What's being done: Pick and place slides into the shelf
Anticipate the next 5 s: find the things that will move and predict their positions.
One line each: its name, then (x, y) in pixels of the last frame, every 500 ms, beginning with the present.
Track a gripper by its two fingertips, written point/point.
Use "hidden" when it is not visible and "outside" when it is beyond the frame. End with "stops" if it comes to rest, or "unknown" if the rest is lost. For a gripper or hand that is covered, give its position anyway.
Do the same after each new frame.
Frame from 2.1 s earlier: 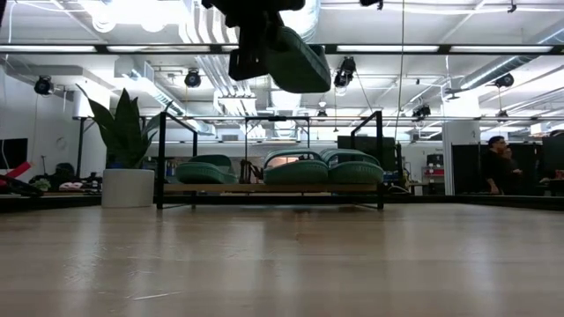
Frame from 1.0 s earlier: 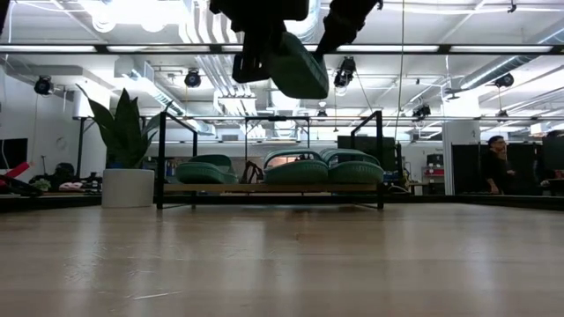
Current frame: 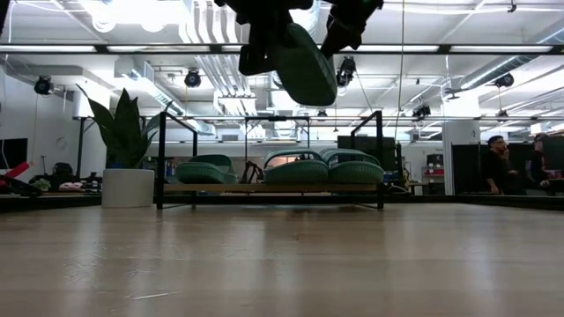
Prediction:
green slide sandal: (304, 65) (308, 66) (313, 67) (313, 66) (305, 62) (298, 57) (290, 57) (283, 63) (279, 65) (277, 59) (264, 59)
robot's left gripper: (292, 34)/(292, 38) (290, 26)/(290, 34) (262, 1)/(267, 23) (249, 5)/(253, 28) outside/(247, 17) (268, 8)/(269, 36) (285, 6)/(286, 39) (277, 13)/(278, 47) (278, 27)/(278, 51) (278, 41)/(278, 45) (263, 32)/(264, 37)
robot's right gripper: (320, 61)/(320, 61) (321, 61)/(321, 60) (322, 59)/(322, 59) (318, 57)/(318, 57) (313, 47)/(313, 47) (307, 58)/(307, 58) (298, 52)/(298, 52) (292, 61)/(292, 61) (292, 57)/(292, 57) (291, 53)/(291, 53) (311, 37)/(315, 36)

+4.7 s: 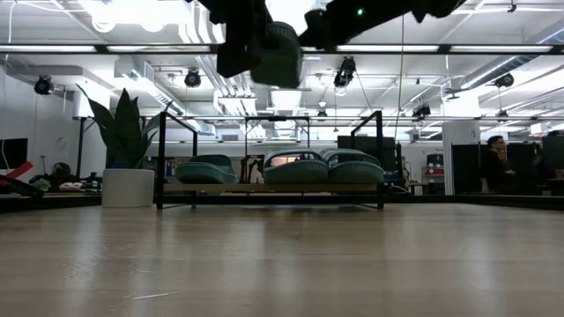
green slide sandal: (276, 55) (256, 62) (249, 120) (251, 133) (251, 143) (250, 149) (250, 152) stops
robot's left gripper: (274, 39)/(274, 43) (261, 39)/(261, 44) (254, 96)/(253, 99) (247, 114)/(246, 117) (251, 128)/(250, 132) (251, 141)/(250, 145) (248, 145)/(247, 149) (247, 147)/(246, 150) (248, 145)/(246, 150) (249, 141)/(244, 152) (247, 143)/(242, 155)
robot's right gripper: (294, 45)/(296, 44) (333, 31)/(338, 31) (390, 5)/(389, 9) (406, 12)/(403, 17) (405, 13)/(402, 18) stops

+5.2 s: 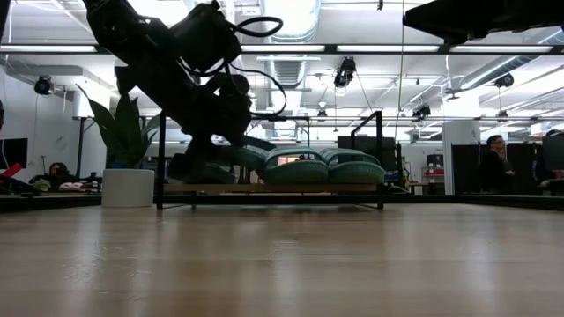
robot's left gripper: (242, 149)/(236, 161) (245, 146)/(239, 158) (245, 115)/(244, 126) (233, 110)/(232, 119) (248, 131)/(246, 140) (256, 141)/(253, 149) (258, 139)/(258, 140) (255, 136)/(255, 136) (256, 139)/(256, 139) stops

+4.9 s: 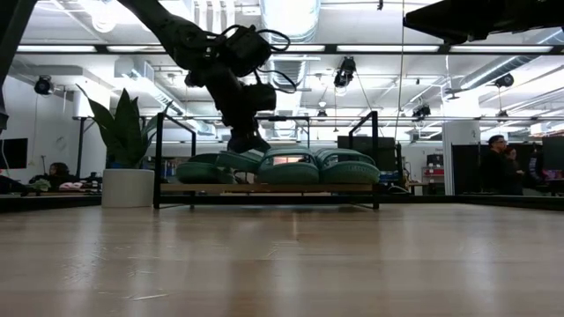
robot's left gripper: (252, 140)/(252, 140) (255, 148)/(255, 148) (257, 148)/(259, 151) (255, 131)/(258, 142) (235, 136)/(236, 144) (232, 147)/(232, 152) (224, 149)/(224, 149) (224, 154)/(224, 154) (224, 160)/(224, 160) (225, 162)/(225, 162) (224, 167)/(224, 167)

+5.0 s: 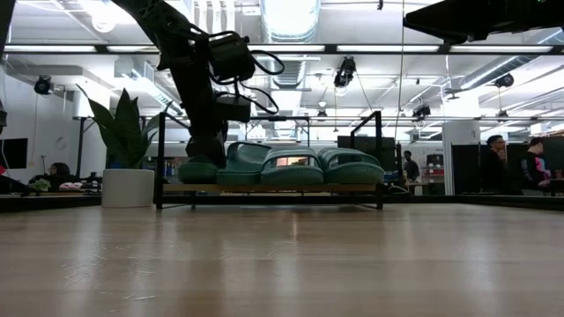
robot's left gripper: (224, 167)/(224, 167) (228, 154)/(228, 154) (244, 118)/(244, 118) (245, 129)/(245, 129) (245, 147)/(245, 147) (245, 160)/(245, 160) (245, 160)/(245, 160) (247, 144)/(247, 144) (255, 113)/(255, 113) (257, 131)/(257, 131) (245, 144)/(245, 144)

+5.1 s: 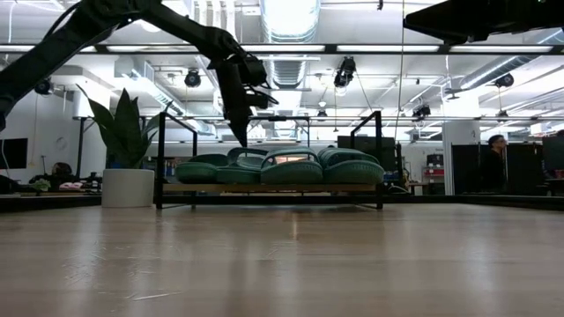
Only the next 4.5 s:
robot's left gripper: (244, 146)/(244, 146) (248, 152)/(248, 152) (244, 165)/(244, 165) (244, 169)/(244, 169) (244, 174)/(244, 174) (240, 166)/(240, 166) (241, 154)/(241, 154) (261, 88)/(261, 88) outside outside

